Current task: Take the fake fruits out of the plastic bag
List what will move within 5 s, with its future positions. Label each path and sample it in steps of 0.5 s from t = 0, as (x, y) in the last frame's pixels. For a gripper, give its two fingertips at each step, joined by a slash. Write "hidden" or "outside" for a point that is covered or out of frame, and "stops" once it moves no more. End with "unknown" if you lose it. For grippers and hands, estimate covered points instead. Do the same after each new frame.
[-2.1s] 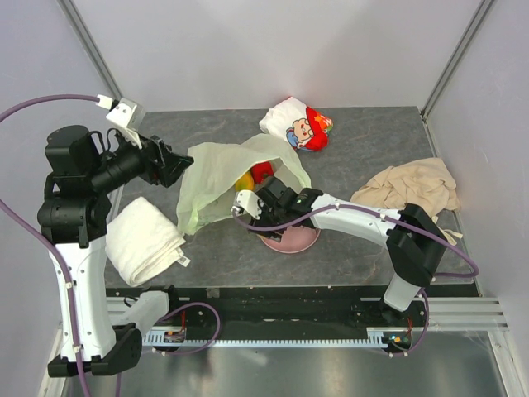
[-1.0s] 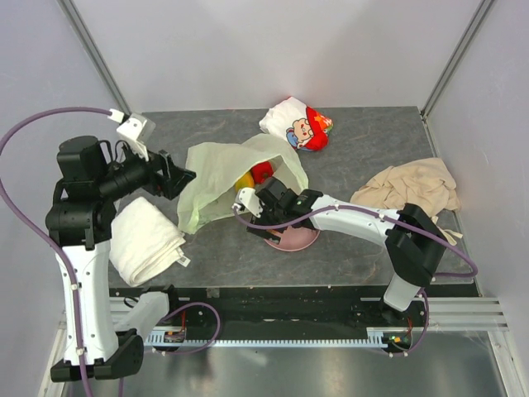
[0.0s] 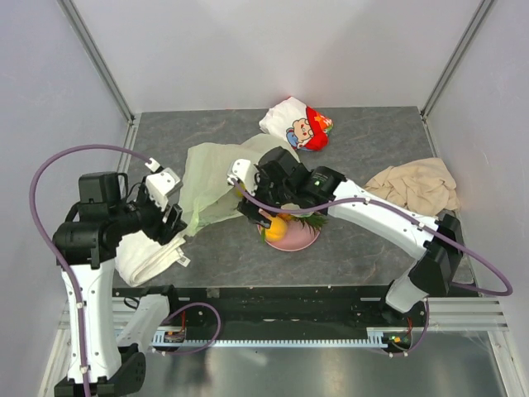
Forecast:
pale green plastic bag: (236, 179) (238, 179) (241, 178) (246, 171) (246, 169) stops
red bell pepper: hidden hidden (260, 175) (259, 171) (259, 170) (266, 179) (283, 208) (298, 233) (297, 236) stops
robot's left gripper: (171, 206)/(186, 223) (187, 225)/(198, 236) (205, 211)/(205, 211) (215, 191)/(215, 191) (216, 187)/(216, 187) (216, 185)/(216, 185) (215, 181)/(215, 181) (213, 180)/(213, 180) stops
robot's right gripper: (250, 220)/(257, 196) (241, 207)/(247, 194) (239, 188)/(251, 171) (248, 168)/(265, 151) (253, 171)/(266, 159) (245, 167)/(259, 155) (259, 194)/(268, 178) (302, 244)/(301, 222) (298, 249)/(294, 228) (296, 250)/(291, 230) (293, 250)/(287, 230)

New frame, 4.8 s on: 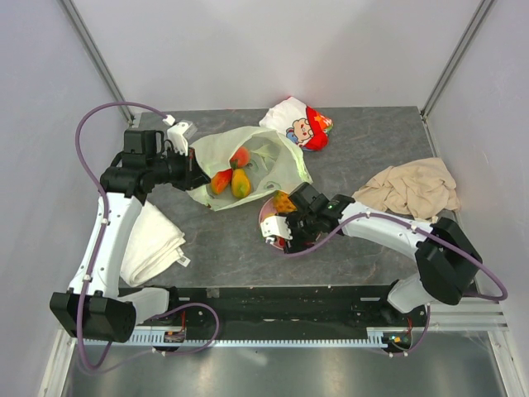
yellow-green fake mango: (241, 184) (241, 184) (241, 184) (241, 183) (240, 182) (239, 181) (238, 179) (238, 181) (238, 178) (250, 175) (289, 185)
robot's right gripper: (295, 250)/(289, 230) (293, 250)/(287, 230) (299, 250)/(292, 223) (275, 185)/(279, 157) (251, 175)/(257, 159) (232, 162)/(249, 149) (231, 160)/(248, 147) (232, 176)/(248, 167) (233, 189)/(245, 183) (243, 180)/(251, 168) (306, 193)/(313, 179)

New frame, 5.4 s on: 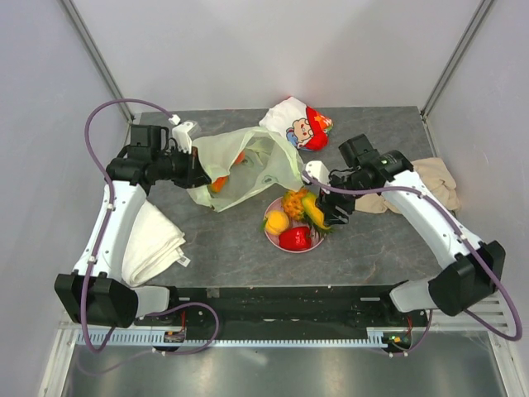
pink plate: (295, 224) (295, 224) (295, 224) (294, 225) (290, 227) (286, 228) (281, 230) (279, 231) (278, 232) (276, 231) (274, 228)
fake orange: (277, 222) (277, 222) (277, 222) (276, 222) (272, 224) (268, 225) (264, 226) (262, 227) (260, 228) (258, 226) (255, 223)
fake pineapple: (304, 210) (305, 210) (305, 210) (303, 211) (300, 213) (296, 214) (292, 216) (290, 217) (289, 217) (285, 218) (283, 218)
red bell pepper: (295, 239) (295, 239) (295, 239) (294, 240) (289, 241) (285, 243) (280, 245) (278, 246) (277, 246) (273, 246) (268, 243)
yellow-green fake mango: (315, 211) (325, 199) (331, 190) (325, 195) (327, 205) (324, 212) (321, 219) (319, 219) (316, 215) (312, 218) (310, 219)
robot's left gripper: (211, 180)/(211, 180) (209, 175)/(209, 175) (209, 174)/(209, 174) (208, 172)/(208, 172) (208, 172)/(208, 172) (208, 172)/(208, 172) (196, 176)/(212, 183) (204, 210)/(210, 221) (230, 241)/(238, 248) (238, 253)/(247, 253) (240, 251)/(250, 248)
robot's right gripper: (324, 223)/(326, 206) (319, 227)/(319, 209) (333, 197)/(341, 184) (324, 203)/(334, 194) (325, 212)/(335, 205) (319, 222)/(328, 215) (319, 227)/(329, 221) (317, 224)/(327, 218) (314, 222)/(324, 216) (309, 226)/(320, 222) (307, 225)/(318, 222)

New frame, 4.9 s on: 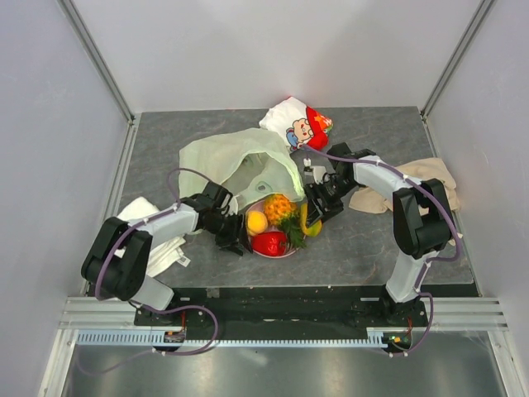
pale green plastic bag: (239, 170) (235, 167) (233, 166) (233, 166) (231, 165) (230, 165) (229, 166) (227, 167) stops
fake orange: (255, 222) (253, 223) (251, 223) (250, 221) (246, 211) (246, 211) (247, 217) (247, 222) stops
red bell pepper: (269, 243) (266, 244) (265, 245) (261, 246) (238, 257) (222, 280) (222, 280) (222, 280) (223, 281) (227, 279) (236, 263)
yellow-green fake mango: (310, 219) (309, 218) (307, 218) (304, 219) (297, 225) (297, 226) (297, 228) stops
robot's left gripper: (243, 253)/(252, 251) (241, 242)/(247, 239) (245, 243)/(245, 243) (246, 243)/(246, 243) (247, 242)/(247, 242) (242, 242)/(245, 240) (228, 230)/(242, 227) (208, 231)/(219, 251) (215, 261)/(219, 287) (220, 265)/(225, 289) (234, 246)/(237, 266)
robot's right gripper: (307, 226)/(318, 223) (306, 223)/(317, 221) (302, 224)/(314, 222) (300, 225)/(312, 223) (294, 234)/(305, 232) (301, 228)/(319, 225) (304, 221)/(320, 216) (306, 214)/(321, 208) (305, 212)/(321, 205) stops

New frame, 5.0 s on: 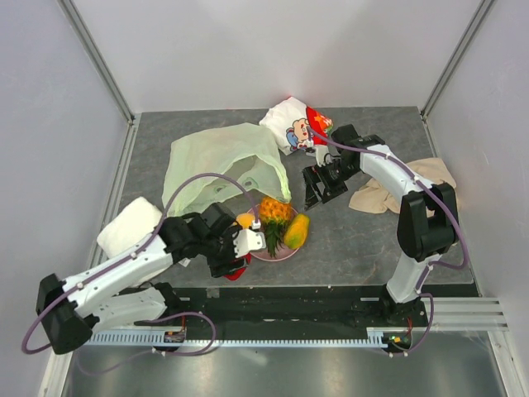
red bell pepper: (235, 265) (250, 249) (258, 241) stops
yellow-green fake mango: (296, 231) (296, 231) (298, 229) (300, 228) (302, 228) (311, 232) (348, 238) (387, 234) (399, 224) (400, 217) (401, 217)
robot's left gripper: (230, 252)/(233, 272) (250, 225)/(255, 245) (248, 231)/(255, 250) (250, 230)/(258, 248) (248, 230)/(256, 249) (248, 230)/(259, 253) (247, 229)/(259, 254) (244, 224)/(257, 250) (240, 222)/(254, 248) (233, 218)/(248, 241) (213, 212)/(232, 232)
robot's right gripper: (306, 208)/(322, 202) (306, 208)/(323, 201) (308, 211)/(324, 205) (308, 212)/(325, 205) (308, 212)/(324, 205) (308, 217)/(324, 211) (312, 219)/(328, 212) (348, 222)/(369, 211) (397, 237)/(417, 225) (384, 208)/(391, 205) (327, 217)/(334, 217)

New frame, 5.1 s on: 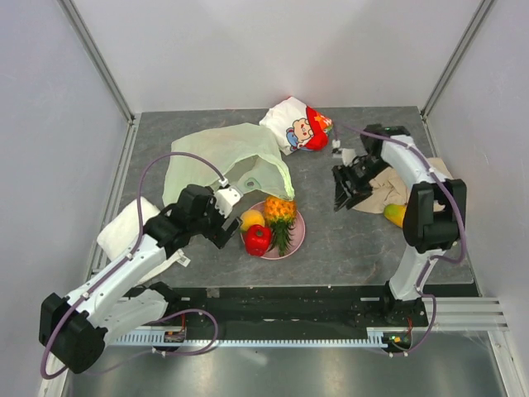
fake pineapple: (280, 221) (280, 221) (280, 221) (280, 221) (280, 221) (279, 221) (278, 221) (276, 221) (276, 221) (274, 221) (269, 219)
red bell pepper: (258, 240) (258, 240) (258, 240) (258, 240) (257, 240) (257, 240) (255, 240) (253, 241) (253, 241) (251, 240) (247, 239)
yellow-green fake mango: (401, 217) (403, 217) (382, 200) (356, 203) (329, 210) (308, 216) (306, 223) (303, 230) (301, 229) (297, 232) (292, 231)
robot's left gripper: (213, 213)/(232, 233) (212, 208)/(231, 227) (213, 220)/(228, 241) (228, 232)/(236, 254) (232, 235)/(239, 257) stops
robot's right gripper: (335, 209)/(346, 208) (392, 221)/(410, 206) (382, 206)/(394, 199) (319, 214)/(328, 220) (303, 206)/(311, 213) (305, 219)/(316, 226) (298, 225)/(310, 233) (293, 227)/(310, 238) (296, 229)/(308, 236) (293, 235)/(305, 240) (287, 234)/(300, 236)

